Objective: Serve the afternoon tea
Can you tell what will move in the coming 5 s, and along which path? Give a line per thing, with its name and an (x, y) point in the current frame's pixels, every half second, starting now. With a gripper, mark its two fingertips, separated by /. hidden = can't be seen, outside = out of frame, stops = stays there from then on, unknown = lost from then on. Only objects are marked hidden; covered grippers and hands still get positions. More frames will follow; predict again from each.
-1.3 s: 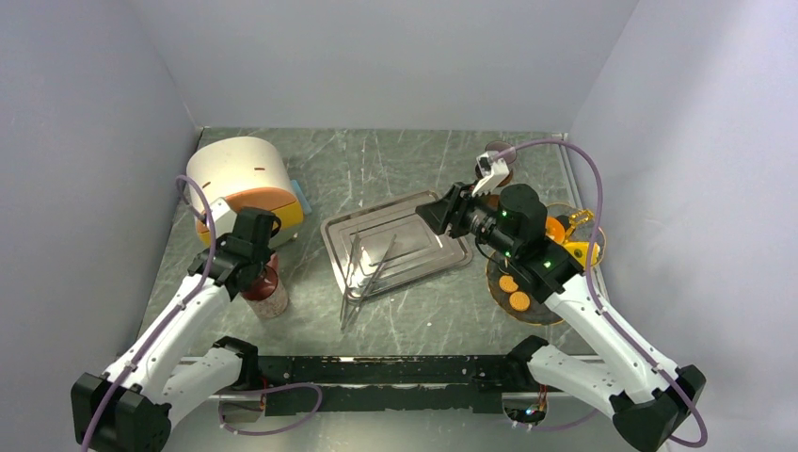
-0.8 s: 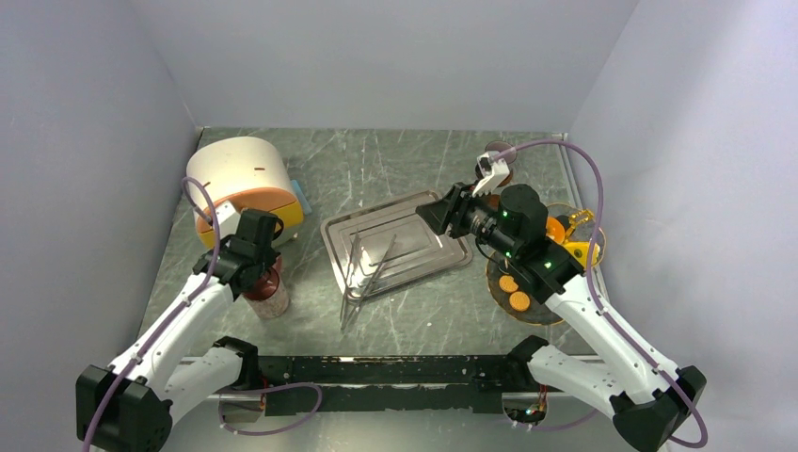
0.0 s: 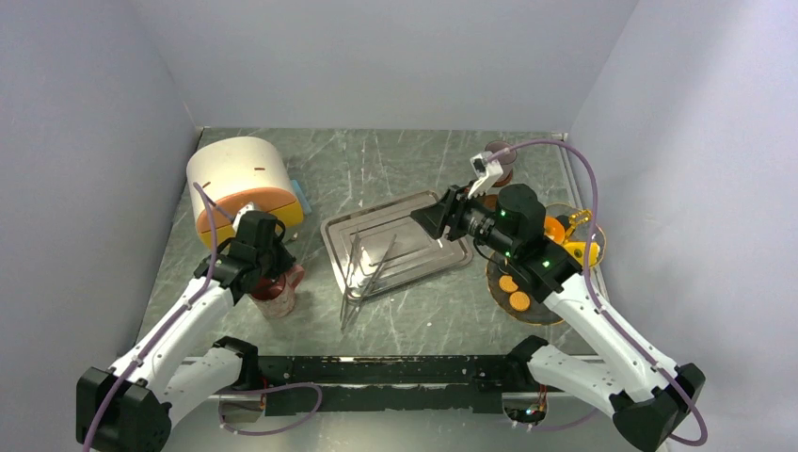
red glass mug: (274, 291) (274, 291) (274, 291) (274, 291) (274, 293) (273, 296) (277, 300) (295, 285) (321, 236) (366, 185) (423, 169)
robot's left gripper: (293, 260)/(293, 260) (284, 232)/(288, 230) (195, 191)/(235, 178) (155, 207)/(195, 187) (135, 212)/(174, 192) (140, 216)/(179, 196) (147, 220)/(186, 199) (159, 224)/(200, 204) (191, 222)/(231, 210) (212, 227)/(250, 218) (220, 231)/(256, 222)
robot's right gripper: (412, 213)/(426, 209) (381, 232)/(395, 224) (338, 266)/(352, 248) (298, 314)/(297, 281) (287, 300)/(278, 268) (296, 299)/(287, 274) (298, 294)/(295, 288) (314, 284)/(314, 277) (348, 254)/(352, 247) (370, 215)/(377, 213) (412, 182)/(417, 185)

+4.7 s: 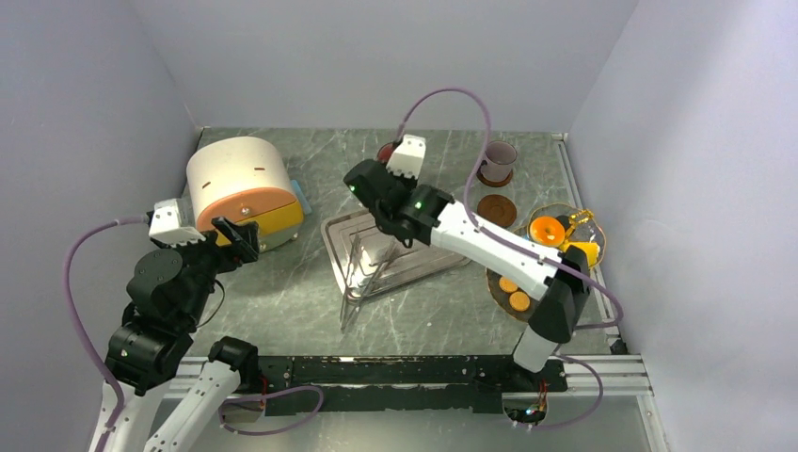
red glass mug: (393, 160) (451, 178) (500, 193) (500, 201) stops
robot's right gripper: (389, 189)/(396, 190) (432, 187)/(437, 192) (479, 197)/(482, 202) (484, 193)/(487, 198) (490, 199)/(492, 204) (491, 199)/(493, 204) (489, 201)/(491, 206) (489, 203)/(491, 208) (488, 201)/(490, 206) (487, 198)/(491, 206) (485, 169)/(501, 198)

